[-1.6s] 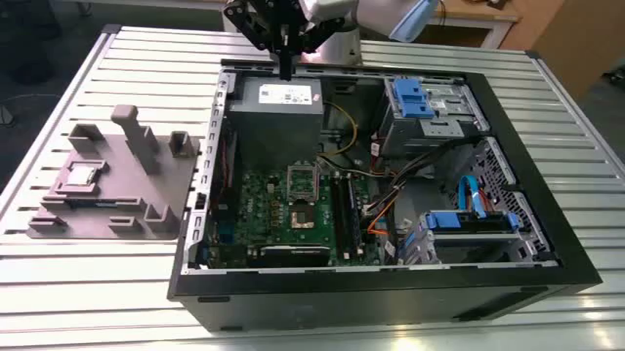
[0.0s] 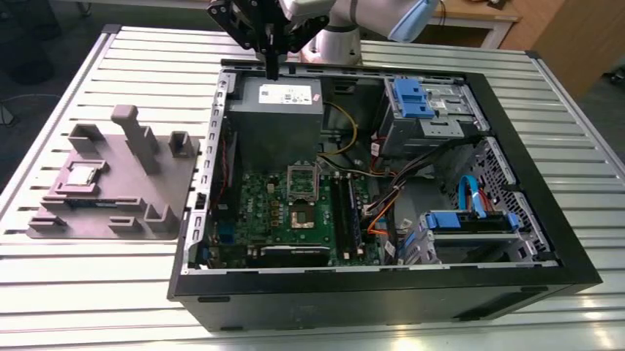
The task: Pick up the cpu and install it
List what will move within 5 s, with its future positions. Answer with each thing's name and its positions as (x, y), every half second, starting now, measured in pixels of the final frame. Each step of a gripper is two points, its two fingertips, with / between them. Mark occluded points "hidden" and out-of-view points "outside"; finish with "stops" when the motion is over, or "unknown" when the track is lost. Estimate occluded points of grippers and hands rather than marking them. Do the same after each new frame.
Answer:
gripper: (275, 78)/(274, 78) (273, 78)/(273, 78) (270, 79)/(269, 79) (264, 79)/(263, 79) (263, 79)/(263, 79) (262, 80)/(262, 80) (258, 81)/(258, 81) (258, 81)/(258, 81) (256, 81)/(256, 81) (253, 81)/(252, 81) (251, 81)/(251, 81)

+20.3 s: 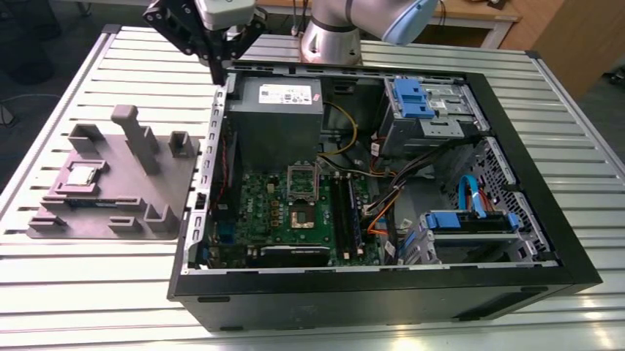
gripper: (223, 85)/(223, 85) (222, 85)/(222, 85) (221, 85)/(221, 85) (220, 85)/(220, 85) (219, 86)/(219, 86) (218, 86)/(218, 86) (218, 86)/(218, 86) (216, 86)/(216, 86) (215, 86)/(215, 86) stops

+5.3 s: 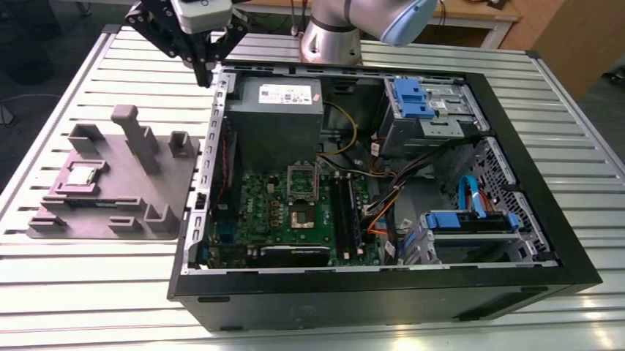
gripper: (208, 87)/(208, 87) (204, 87)/(203, 87) (198, 87)/(198, 87) (194, 88)/(194, 88) (191, 88)/(191, 88) (189, 88)/(189, 88) (188, 89)/(188, 89) (187, 89)/(186, 89) stops

